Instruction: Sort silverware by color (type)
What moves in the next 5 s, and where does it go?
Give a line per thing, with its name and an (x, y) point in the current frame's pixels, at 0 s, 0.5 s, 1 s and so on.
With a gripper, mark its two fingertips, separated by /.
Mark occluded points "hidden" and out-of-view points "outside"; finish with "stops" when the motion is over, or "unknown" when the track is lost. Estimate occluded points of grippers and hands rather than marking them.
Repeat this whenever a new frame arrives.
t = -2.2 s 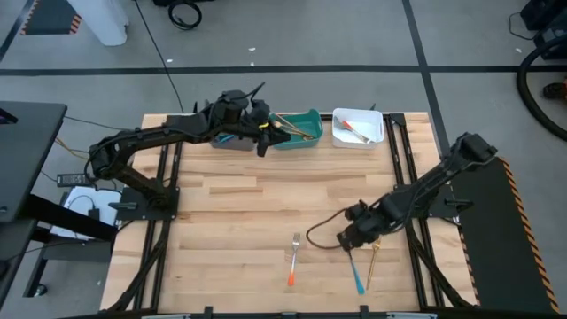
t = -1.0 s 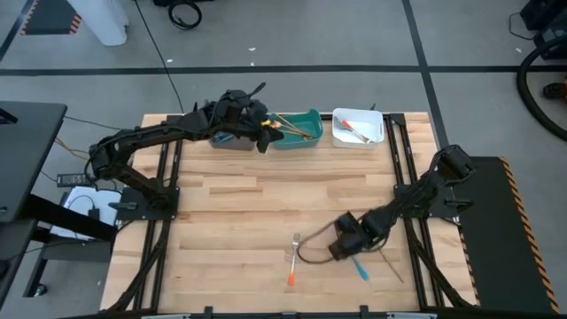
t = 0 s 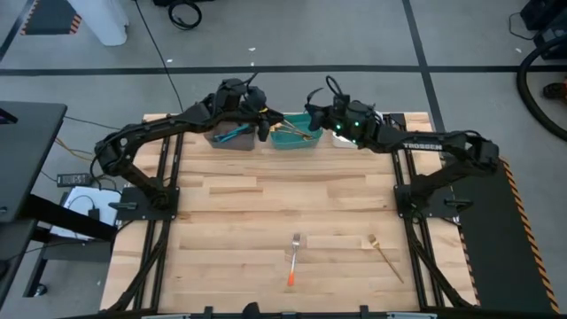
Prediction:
robot's left gripper: (283, 116)/(284, 118) (289, 121)/(290, 123) (290, 121)/(290, 121) (244, 110)/(244, 110) (232, 122)/(232, 123) (231, 126)/(232, 129) (262, 160)/(263, 164) (275, 191)/(275, 195) (280, 204)/(281, 208) stops
robot's right gripper: (307, 106)/(307, 105) (295, 110)/(295, 110) (287, 110)/(287, 109) (282, 116)/(284, 115) (281, 119)/(283, 118) (294, 111)/(296, 109) (350, 177)/(354, 175) (374, 233)/(378, 229) (379, 250)/(383, 244) (379, 254)/(384, 248) (381, 254)/(383, 252)

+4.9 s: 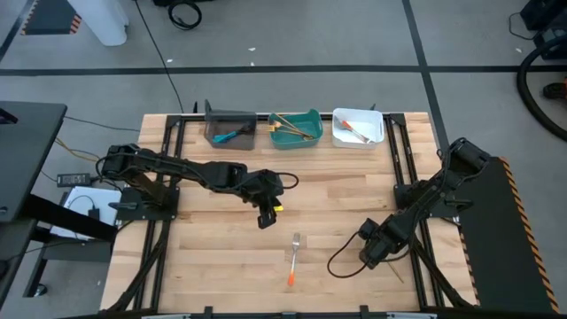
gold fork: (384, 257) (375, 251) (338, 204) hidden (295, 106) (287, 107) (284, 107) (283, 112) (294, 130) (299, 135) (300, 137)
robot's left gripper: (281, 204)/(281, 209) (285, 180)/(286, 183) (297, 145)/(298, 148) (291, 127)/(291, 129) (287, 117)/(288, 119) (288, 121)/(288, 122) (286, 117)/(287, 117) (291, 108)/(292, 109) (297, 122)/(298, 125) (279, 129)/(280, 132) (272, 176)/(273, 179)
robot's right gripper: (380, 256)/(384, 252) (369, 244)/(370, 243) (325, 152)/(326, 152) (312, 115)/(312, 115) (293, 105)/(293, 105) (285, 109)/(285, 108) (292, 108)/(294, 107) (309, 95)/(312, 94) (314, 102)/(318, 101) (311, 125)/(314, 123) (329, 184)/(333, 181)

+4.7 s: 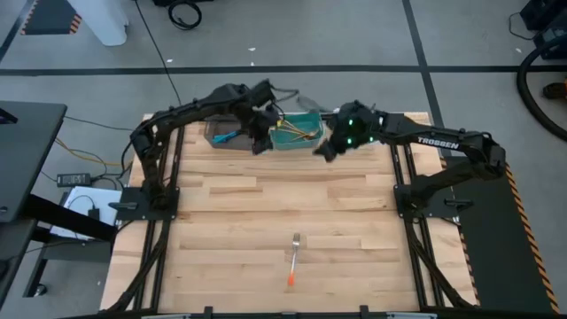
orange-handled silver fork: (293, 260) (293, 260) (293, 260) (293, 260) (293, 260) (297, 260) (301, 261) (302, 261) stops
robot's left gripper: (272, 147)/(272, 150) (278, 186)/(280, 190) (285, 217)/(287, 219) (293, 240)/(296, 244) (289, 254)/(293, 258) (295, 254)/(299, 258) (292, 251)/(297, 255) (292, 254)/(297, 258) (296, 253)/(300, 256) (300, 252)/(305, 255) (302, 243)/(307, 246)
robot's right gripper: (313, 151)/(316, 149) (340, 195)/(344, 191) (351, 202)/(355, 199) (372, 210)/(377, 206) (384, 218)/(390, 215) (388, 226)/(394, 223) (384, 234)/(390, 232) (383, 234)/(389, 232) (380, 232)/(386, 230) stops

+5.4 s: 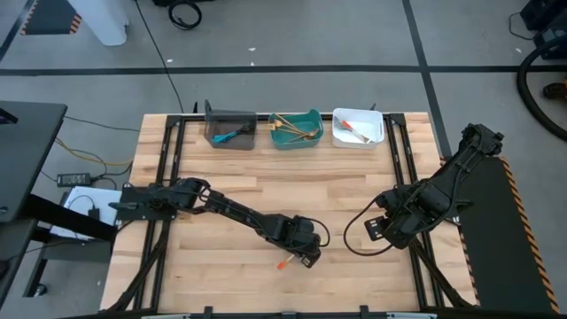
orange-handled silver fork: (299, 251) (302, 227) (305, 202) (309, 177) (314, 149) (320, 121) (322, 118) (325, 115) (344, 123) (355, 129) (356, 131)
robot's left gripper: (297, 244)/(298, 246) (296, 241)/(296, 242) (306, 221)/(306, 221) (318, 169)/(318, 169) (328, 142)/(328, 143) (324, 123)/(324, 123) (324, 119)/(325, 119) (322, 110)/(322, 111) (303, 91)/(305, 93) (276, 85)/(277, 88) (238, 79)/(240, 82)
robot's right gripper: (379, 231)/(385, 229) (376, 229)/(382, 227) (357, 229)/(361, 226) (350, 204)/(354, 200) (346, 155)/(351, 153) (334, 124)/(340, 122) (332, 107)/(337, 105) (331, 98)/(331, 98) (358, 97)/(358, 97) (363, 113)/(364, 112) (358, 119)/(361, 116)

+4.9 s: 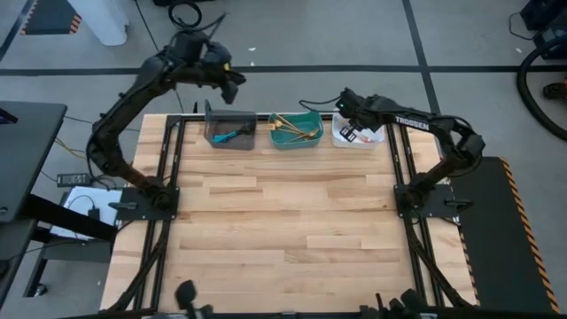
robot's left gripper: (245, 79)/(247, 82) (218, 99)/(220, 102) (203, 135)/(204, 137) (218, 159)/(218, 159) (223, 168)/(223, 168) stops
robot's right gripper: (358, 122)/(361, 119) (350, 107)/(353, 105) (347, 131)/(349, 128) (340, 157)/(341, 155) (340, 167)/(341, 165) (340, 172)/(341, 170) (344, 169)/(344, 167) (359, 160)/(359, 157) (367, 157)/(366, 154) stops

